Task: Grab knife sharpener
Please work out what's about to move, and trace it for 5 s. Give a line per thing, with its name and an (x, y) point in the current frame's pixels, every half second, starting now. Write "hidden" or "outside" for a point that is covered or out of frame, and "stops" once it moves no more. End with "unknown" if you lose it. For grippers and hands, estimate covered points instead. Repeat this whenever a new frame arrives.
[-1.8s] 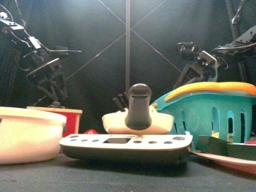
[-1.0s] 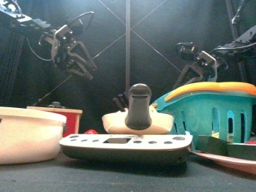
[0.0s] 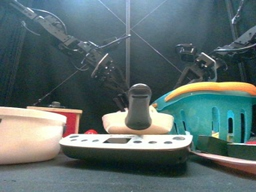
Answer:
robot's left gripper: (119, 83) (119, 85) (108, 77) (107, 80) (116, 80) (121, 86) (122, 86) (122, 73) (117, 64) (122, 73) (119, 82)

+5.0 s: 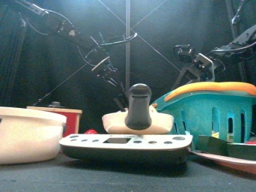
knife sharpener rod with black handle: (136, 115) (136, 115) (136, 115) (136, 115) (136, 115) (136, 115) (135, 115) (134, 113) (132, 111) (130, 108) (127, 104)
beige knife block with knives: (133, 125) (133, 125) (133, 125) (133, 125) (133, 125) (133, 125) (133, 125) (131, 123) (130, 122) (127, 120) (124, 117)
robot's left gripper: (119, 82) (118, 75) (120, 67) (120, 79) (122, 85) (123, 87) (123, 87) (120, 85) (119, 81) (119, 76) (116, 69)

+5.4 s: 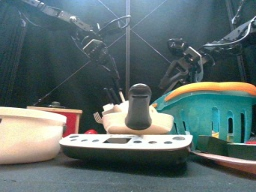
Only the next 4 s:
knife sharpener rod with black handle: (124, 103) (127, 105) (127, 107) (126, 107) (123, 99) (119, 91) (113, 84) (96, 80) (80, 76)
robot's left gripper: (113, 69) (116, 71) (116, 73) (115, 72) (111, 67) (106, 55) (96, 45) (83, 32) (72, 32)
robot's right gripper: (168, 84) (135, 88) (128, 92) (128, 100) (129, 102) stops

